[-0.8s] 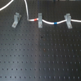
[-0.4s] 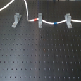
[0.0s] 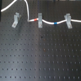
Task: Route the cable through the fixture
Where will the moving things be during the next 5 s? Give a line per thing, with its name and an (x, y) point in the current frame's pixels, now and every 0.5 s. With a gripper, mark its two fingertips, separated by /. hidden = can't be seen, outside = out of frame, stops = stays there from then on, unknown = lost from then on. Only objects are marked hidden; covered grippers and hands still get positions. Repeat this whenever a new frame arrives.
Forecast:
white cable with colored bands: (35, 20) (35, 20) (37, 19) (37, 19) (38, 19) stops
robot gripper: outside (16, 5)/(16, 4) (13, 13)/(14, 12) (11, 14)/(12, 13) (11, 15)/(12, 14) (12, 15)/(12, 14) (13, 15)/(13, 14) (13, 15)/(14, 14) (13, 15)/(14, 14) (13, 17)/(14, 16) (12, 18)/(13, 17)

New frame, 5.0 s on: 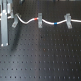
white cable with colored bands: (38, 19) (38, 19) (38, 19) (38, 19) (38, 19) (39, 19) (39, 19) stops
robot gripper: (12, 18)/(13, 17) (13, 19)/(14, 17) (13, 19)/(14, 18) (13, 19)/(14, 18) (12, 19)/(13, 18) (11, 19)/(12, 18) (9, 18)/(10, 17) (8, 18)/(9, 17) (8, 18)/(9, 17) (9, 18)/(10, 16) (10, 16)/(11, 15)

